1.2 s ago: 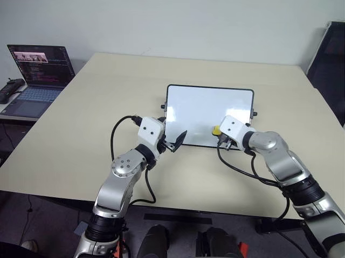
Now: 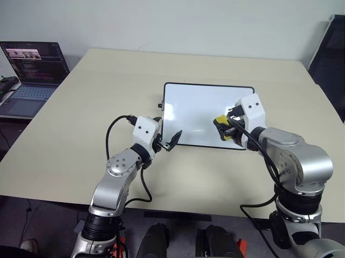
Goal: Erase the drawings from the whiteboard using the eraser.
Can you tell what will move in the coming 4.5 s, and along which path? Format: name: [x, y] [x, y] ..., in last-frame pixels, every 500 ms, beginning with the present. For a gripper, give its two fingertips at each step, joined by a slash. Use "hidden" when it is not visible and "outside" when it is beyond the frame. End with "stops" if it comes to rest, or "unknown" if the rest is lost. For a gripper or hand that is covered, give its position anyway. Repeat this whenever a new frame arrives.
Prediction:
yellow and black eraser: [223, 128] [250, 136] [268, 147] [270, 154] [269, 154] [266, 154] stops
left gripper: [161, 117]/[182, 130] [190, 124]/[203, 145] [214, 138]/[219, 165] [217, 143]/[220, 171] [215, 142]/[218, 170] [214, 142]/[218, 170] [215, 142]/[219, 171] [199, 134]/[207, 159] [172, 120]/[187, 139] [144, 106]/[166, 118]
right gripper: [215, 123]/[229, 121] [241, 131]/[256, 130] [259, 141]/[274, 141] [261, 147]/[276, 147] [260, 148]/[275, 148] [258, 148]/[275, 146] [257, 149]/[276, 144] [263, 141]/[281, 136] [274, 131]/[292, 128] [286, 121]/[302, 119]

